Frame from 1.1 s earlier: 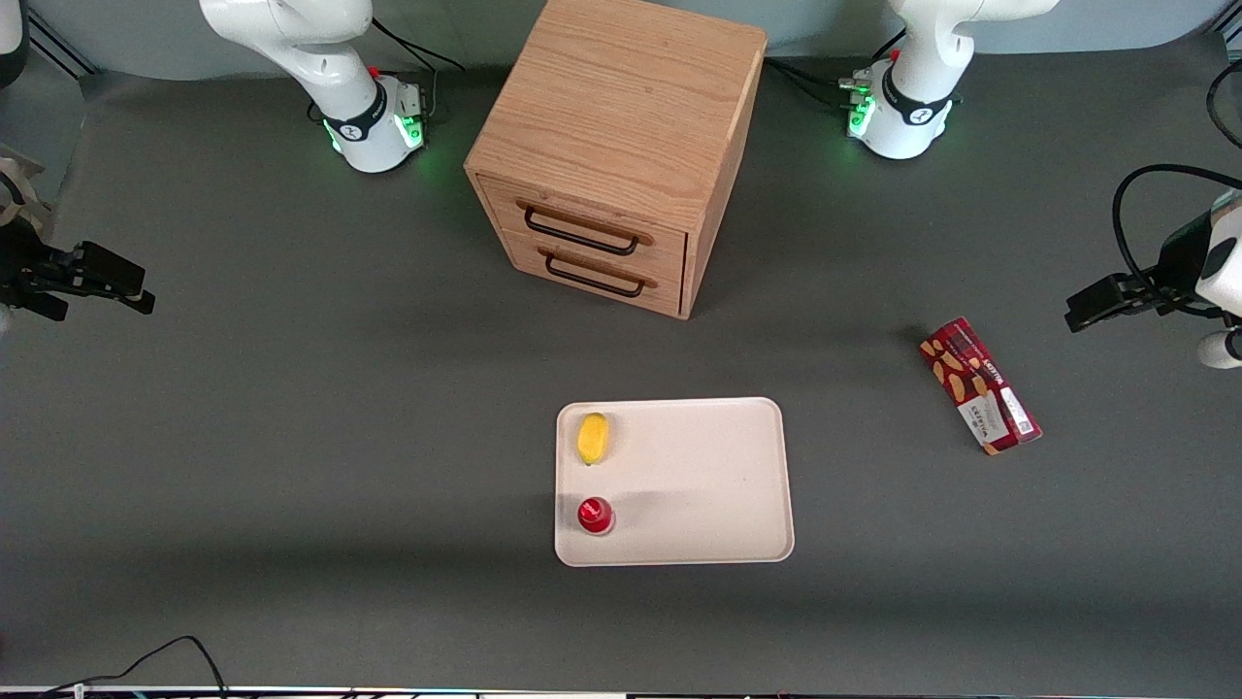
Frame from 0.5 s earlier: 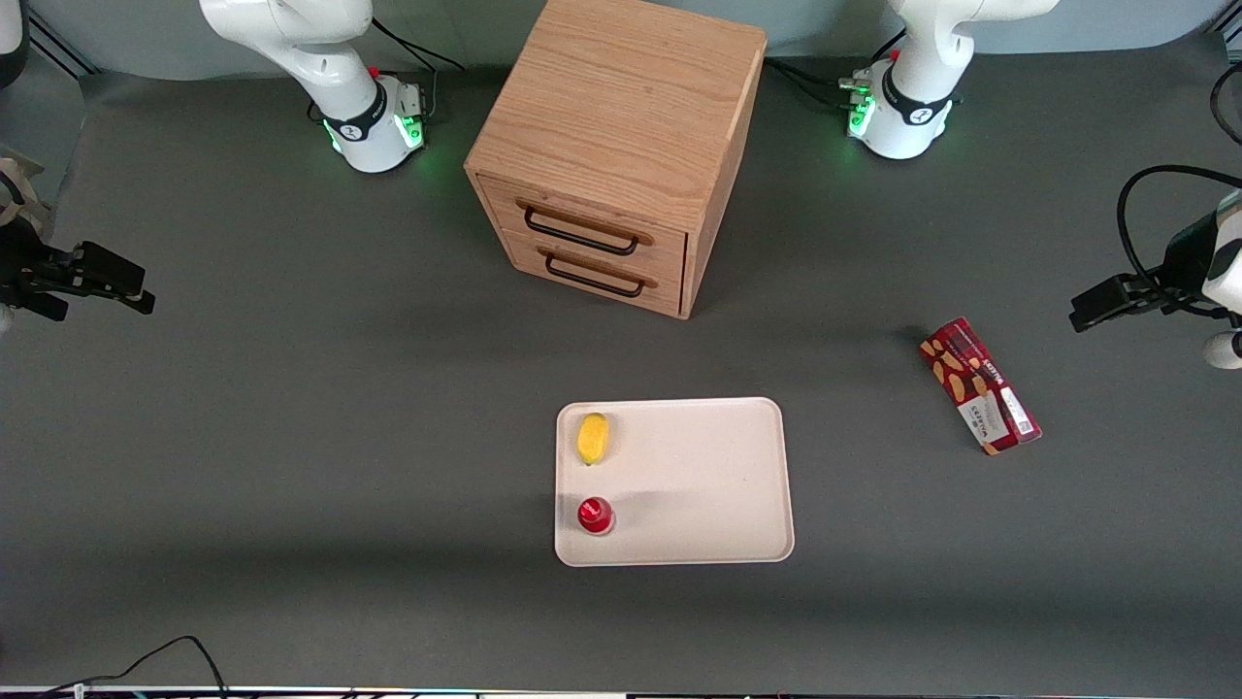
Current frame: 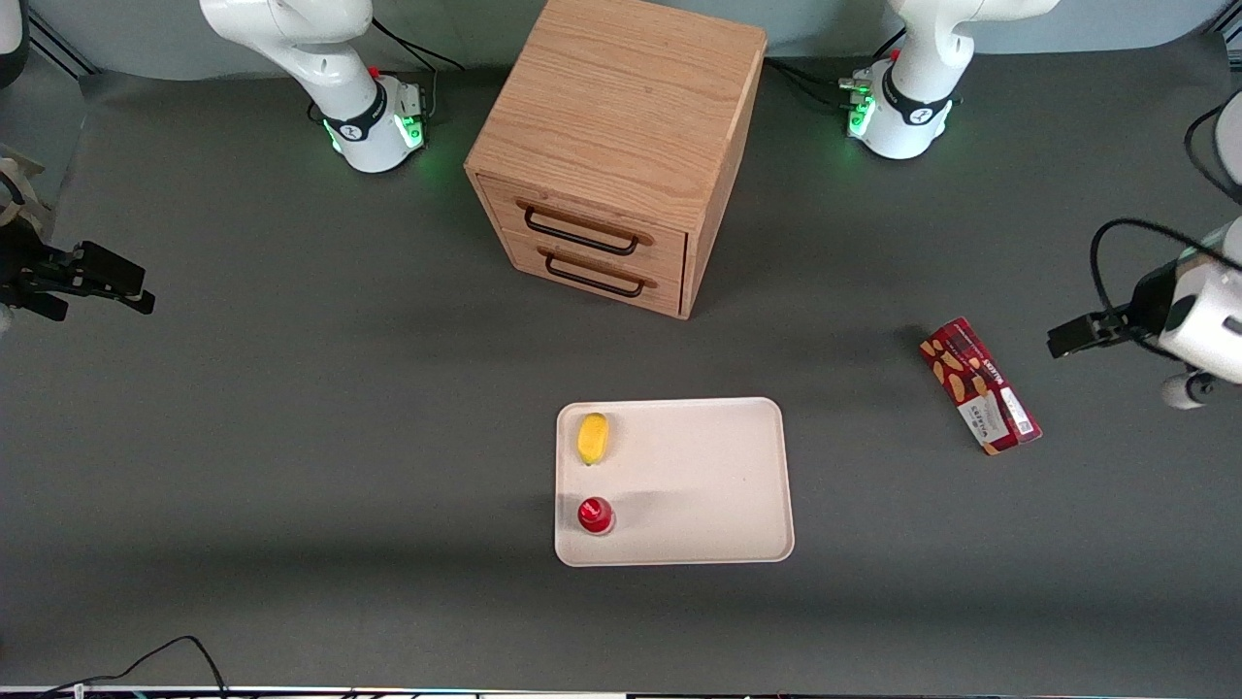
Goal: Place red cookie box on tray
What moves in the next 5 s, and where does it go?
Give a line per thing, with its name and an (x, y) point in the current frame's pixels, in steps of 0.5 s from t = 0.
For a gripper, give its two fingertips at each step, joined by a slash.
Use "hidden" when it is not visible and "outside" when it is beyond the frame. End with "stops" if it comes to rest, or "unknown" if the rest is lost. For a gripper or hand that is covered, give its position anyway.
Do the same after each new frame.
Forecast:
red cookie box: (980, 386) (980, 386) (980, 386) (987, 381) (993, 377) (997, 352) (998, 317) (940, 331) (824, 406) (757, 460) (744, 473)
gripper: (1053, 352)/(1128, 335) (1005, 391)/(1063, 374) (979, 388)/(1029, 371) (972, 398)/(1006, 385) (988, 396)/(995, 394) (1045, 335)/(1052, 333) (1109, 279)/(1119, 277) (928, 348)/(937, 343) (807, 425)/(815, 420) (764, 474)/(772, 470) (750, 488)/(757, 485)

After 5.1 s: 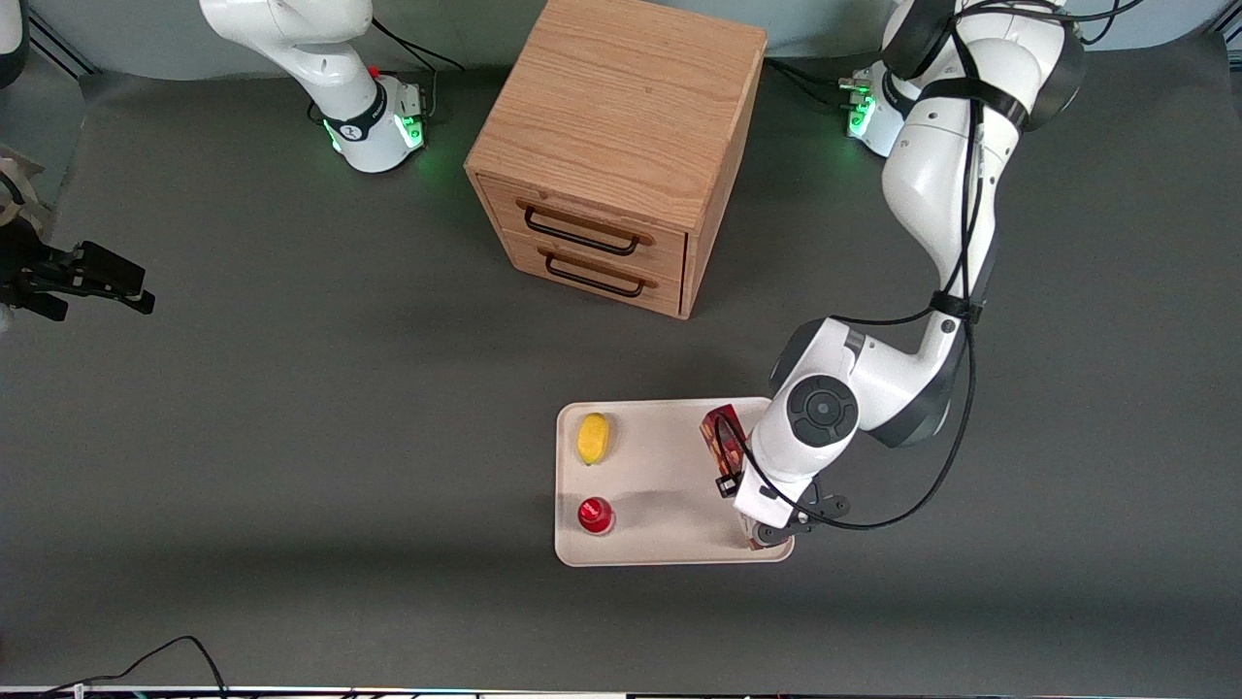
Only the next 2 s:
gripper: (747, 489)/(754, 486) (737, 493)/(756, 486) (732, 497)/(784, 477) (826, 441)/(891, 414) (1023, 355)/(1104, 338)

